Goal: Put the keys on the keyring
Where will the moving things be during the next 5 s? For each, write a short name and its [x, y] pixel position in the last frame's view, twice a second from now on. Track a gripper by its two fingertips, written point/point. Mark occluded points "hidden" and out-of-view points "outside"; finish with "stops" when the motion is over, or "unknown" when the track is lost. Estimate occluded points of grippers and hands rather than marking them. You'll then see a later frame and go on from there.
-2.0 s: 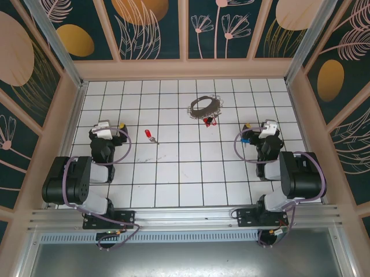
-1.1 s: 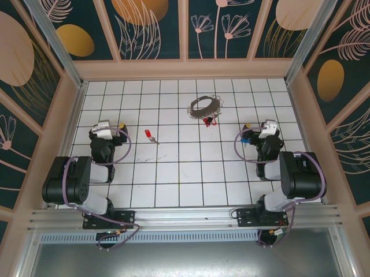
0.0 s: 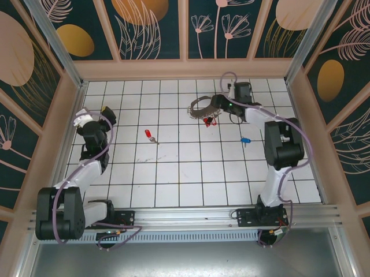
large metal keyring with tagged keys: [205, 109] [205, 109] [202, 122] [198, 140] [196, 150] [196, 150] [196, 150] [196, 150] [195, 149] [194, 149] [195, 144]
robot's left gripper: [87, 120]/[104, 109] [106, 119]/[121, 109] [115, 119]/[128, 110] [145, 127]/[156, 122] [169, 139]/[179, 137] [175, 145]/[184, 143] [178, 144]/[185, 143] [180, 144]/[186, 142] [180, 144]/[186, 142] [180, 143]/[187, 142] [172, 137]/[184, 135]
robot's right gripper: [213, 101]/[224, 104] [197, 98]/[206, 101] [193, 109]/[202, 111] [189, 136]/[197, 138] [212, 131]/[219, 134] [209, 139]/[215, 142] [206, 142]/[211, 144] [204, 141]/[209, 143] [204, 140]/[207, 141] [205, 138]/[206, 138] [210, 130]/[210, 130]

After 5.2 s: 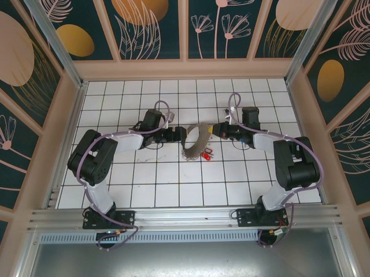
large metal keyring with tagged keys: [196, 141] [195, 141] [195, 141] [190, 125] [184, 108] [185, 100] [195, 103] [198, 102] [202, 105] [203, 108] [203, 112]
robot's left gripper: [176, 136]/[186, 134] [183, 137]/[189, 136] [185, 132]/[187, 132] [186, 125]/[186, 125] [171, 99]/[172, 99] [177, 100]/[177, 100] [186, 93]/[186, 94] [190, 92]/[190, 92] [193, 95]/[193, 96] [194, 97]/[194, 97] [194, 101]/[194, 101]
robot's right gripper: [209, 130]/[209, 130] [208, 130]/[208, 130] [210, 128]/[210, 128] [213, 121]/[215, 122] [243, 99]/[254, 98] [211, 126]/[214, 123] [204, 130]/[209, 124] [203, 129]/[208, 123] [202, 131]/[205, 127] stops

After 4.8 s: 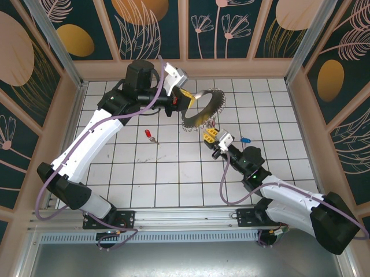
large metal keyring with tagged keys: [203, 110] [202, 115] [200, 115] [199, 116] [200, 117] [199, 117] [202, 114] stops
robot's right gripper: [204, 132]/[206, 130] [205, 131]/[206, 129] [204, 138]/[206, 136] [199, 141]/[201, 139] [196, 136]/[197, 134] [197, 134]/[198, 132] [197, 131]/[199, 129] stops

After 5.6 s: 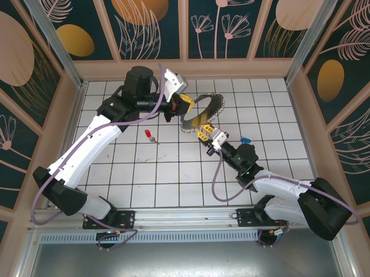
robot's left gripper: [193, 103]/[193, 103] [193, 102]/[193, 102] [193, 101]/[193, 102] [191, 101]/[191, 101] [191, 101]/[191, 101] [191, 101]/[191, 101] [191, 101]/[191, 101] [191, 101]/[191, 101] [192, 104]/[192, 104] [194, 110]/[194, 110] [194, 111]/[194, 111]
robot's right gripper: [198, 129]/[202, 126] [199, 127]/[203, 123] [199, 125]/[202, 122] [202, 124]/[204, 123] [201, 130]/[204, 128] [200, 130]/[203, 128] [201, 125]/[203, 123] [201, 124]/[203, 122] [202, 129]/[205, 126] [205, 139]/[208, 136] [202, 138]/[205, 135]

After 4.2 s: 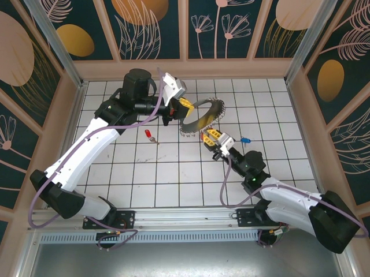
robot's right gripper: [204, 134]/[208, 130] [204, 140]/[206, 137] [202, 136]/[205, 133] [201, 136]/[204, 133] [203, 136]/[205, 133] [200, 138]/[202, 136] [199, 135]/[201, 133] stops

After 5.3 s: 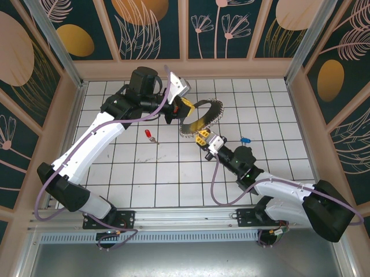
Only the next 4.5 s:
large metal keyring with tagged keys: [201, 118] [201, 116] [201, 116] [201, 114] [201, 112] [199, 115] [196, 124] [194, 133] [195, 141] [196, 151]
robot's left gripper: [193, 108]/[194, 108] [193, 107]/[193, 107] [193, 106]/[193, 107] [193, 106]/[193, 107] [192, 103]/[192, 103] [190, 103]/[191, 103] [182, 115]/[184, 115] [178, 132]/[182, 131] [171, 134]/[178, 133] [178, 129]/[183, 133]
robot's right gripper: [196, 135]/[199, 132] [198, 132]/[201, 129] [200, 130]/[202, 128] [200, 130]/[202, 128] [202, 127]/[202, 127] [208, 129]/[209, 128] [207, 134]/[207, 134] [207, 136]/[208, 135] [206, 138]/[206, 138] [202, 140]/[202, 140]

